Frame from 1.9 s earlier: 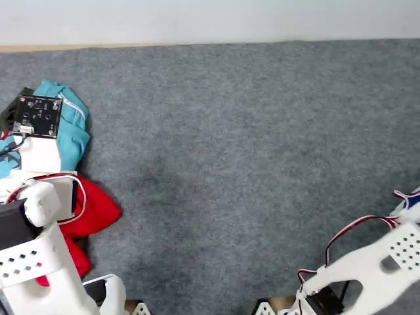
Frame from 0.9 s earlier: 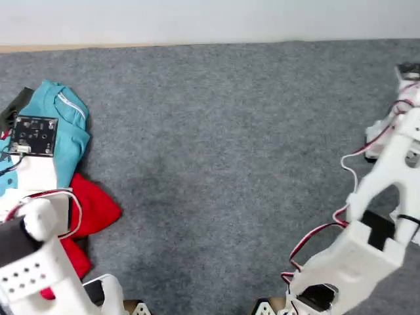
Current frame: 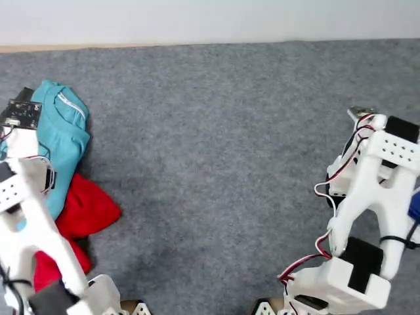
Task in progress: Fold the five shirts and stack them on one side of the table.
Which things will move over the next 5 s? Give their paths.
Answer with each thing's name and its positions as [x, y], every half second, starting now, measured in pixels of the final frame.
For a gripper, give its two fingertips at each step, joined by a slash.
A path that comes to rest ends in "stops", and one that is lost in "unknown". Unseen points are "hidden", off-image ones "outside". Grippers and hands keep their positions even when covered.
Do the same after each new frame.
teal printed shirt: [45, 151] [45, 151] [50, 154] [56, 157] [68, 161] [104, 171] [112, 189] [107, 193] stops
left gripper: [43, 163]/[14, 165] [48, 164]/[28, 163] [43, 155]/[28, 154] [39, 146]/[28, 145] [42, 137]/[35, 135] [77, 125]/[70, 124] [81, 149]/[63, 145] [50, 164]/[28, 161] outside outside outside
right gripper: [342, 198]/[336, 199] [342, 198]/[336, 199] [342, 198]/[336, 199] [342, 198]/[336, 199] [342, 198]/[336, 199] [340, 198]/[334, 199] [300, 188]/[294, 191] [261, 179]/[254, 183] [224, 177]/[215, 185] [171, 180]/[159, 195] [149, 179]/[140, 192]

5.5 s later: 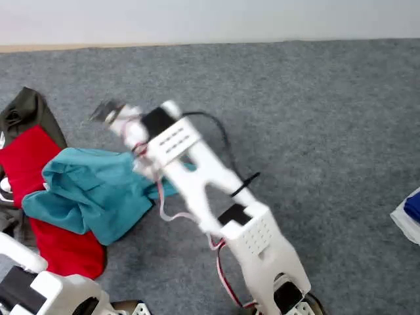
teal printed shirt: [103, 191] [166, 165] [199, 165] stops
left gripper: outside outside [5, 193]/[0, 194] [11, 193]/[2, 194] [15, 196]/[5, 198] [18, 201]/[8, 202] [18, 201]/[8, 202] [18, 201]/[8, 202] [22, 198]/[11, 200] [26, 196]/[14, 197] [37, 192]/[24, 192]
right gripper: [152, 171]/[148, 176] [244, 130]/[239, 133] [286, 130]/[273, 135] [242, 139]/[226, 147] [229, 159]/[214, 167] [233, 165]/[219, 174] [229, 165]/[217, 174] [232, 160]/[226, 164] [233, 159]/[227, 163] [233, 159]/[227, 163] [240, 155]/[234, 159]

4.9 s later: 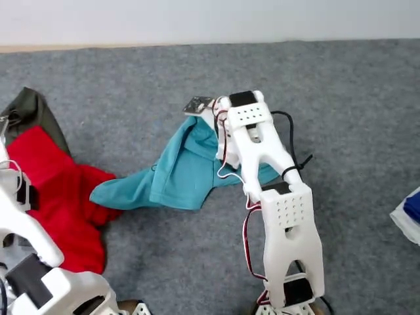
teal printed shirt: [198, 166] [198, 166] [199, 166] [202, 164] [203, 163] [203, 163] [203, 163] [203, 163] [202, 158] [190, 140] [213, 150]
left gripper: [29, 194]/[16, 195] [68, 181]/[54, 179] [107, 175]/[93, 169] [150, 192]/[133, 182] [169, 199]/[150, 187] [163, 197]/[146, 187] [162, 197]/[153, 191] [156, 186]/[150, 183] [146, 129]/[139, 126] [101, 88]/[90, 85] [72, 95]/[61, 87]
right gripper: [233, 158]/[228, 162] [266, 142]/[261, 146] [294, 129]/[288, 133] [301, 130]/[296, 134] [304, 130]/[299, 135] [304, 130]/[299, 135] [304, 130]/[299, 135] [304, 129]/[299, 134] [314, 119]/[308, 124] [344, 104]/[336, 110] [405, 97]/[395, 107]

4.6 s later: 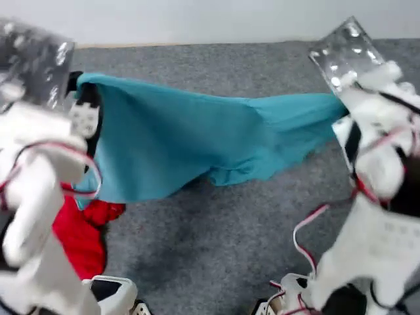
teal printed shirt: [188, 136] [220, 153] [235, 178] [226, 214] [230, 242] [240, 201] [226, 186] [225, 172] [223, 158] [222, 144] [224, 129]
left gripper: [90, 83]/[78, 79] [67, 98]/[57, 89] [41, 126]/[31, 115] [41, 162]/[30, 150] [61, 181]/[51, 170] [100, 143]/[92, 136] [110, 125]/[102, 119] [120, 105]/[112, 100] [129, 84]/[122, 81] [138, 65]/[131, 63] [138, 54]/[132, 52]
right gripper: [351, 101]/[342, 108] [418, 96]/[408, 107] [419, 125]/[419, 138] [419, 169]/[419, 185] [419, 199]/[419, 213] [419, 113]/[411, 125] [360, 91]/[349, 100] [346, 68]/[336, 77] [333, 46]/[323, 54] [320, 24]/[311, 32] [308, 9]/[299, 15]

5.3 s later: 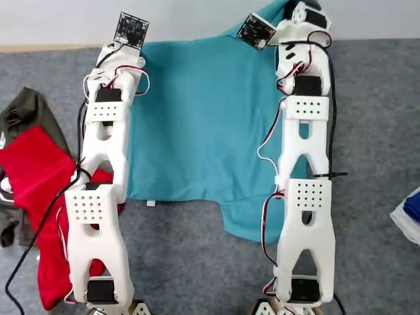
teal printed shirt: [223, 123] [221, 108] [223, 120] [224, 135] [224, 144] [223, 149] [223, 153] [222, 156] stops
left gripper: [136, 50]/[130, 48] [133, 37]/[126, 35] [132, 60]/[125, 58] [132, 91]/[126, 88] [131, 115]/[126, 111] [128, 131]/[123, 127] [126, 147]/[121, 143] [124, 159]/[120, 155] [124, 170]/[119, 166] [123, 177]/[118, 172] [124, 176]/[117, 164]
right gripper: [300, 0]/[291, 4] [300, 0]/[291, 0] [297, 16]/[289, 21] [298, 53]/[290, 59] [300, 88]/[294, 93] [303, 111]/[297, 117] [306, 135]/[301, 140] [306, 156]/[301, 161] [304, 176]/[299, 181] [304, 184]/[299, 189] [304, 183]/[295, 192]

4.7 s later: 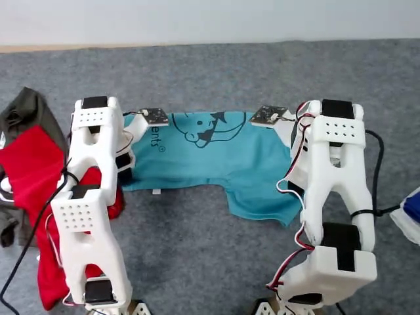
teal printed shirt: [222, 158] [222, 158] [222, 158] [222, 158] [222, 158] [222, 158] [222, 158] [221, 157] [217, 153] stops
left gripper: [123, 179]/[117, 173] [124, 173]/[117, 158] [114, 155]/[106, 139] [130, 154]/[121, 139] [186, 164]/[179, 150] [246, 204]/[245, 188] [273, 222]/[274, 209] [277, 211]/[277, 206] [277, 187]/[276, 182] [266, 162]/[263, 156] [281, 179]/[277, 166]
right gripper: [304, 184]/[299, 190] [304, 182]/[293, 194] [303, 181]/[288, 195] [311, 177]/[297, 190] [324, 170]/[311, 183] outside outside outside outside outside outside

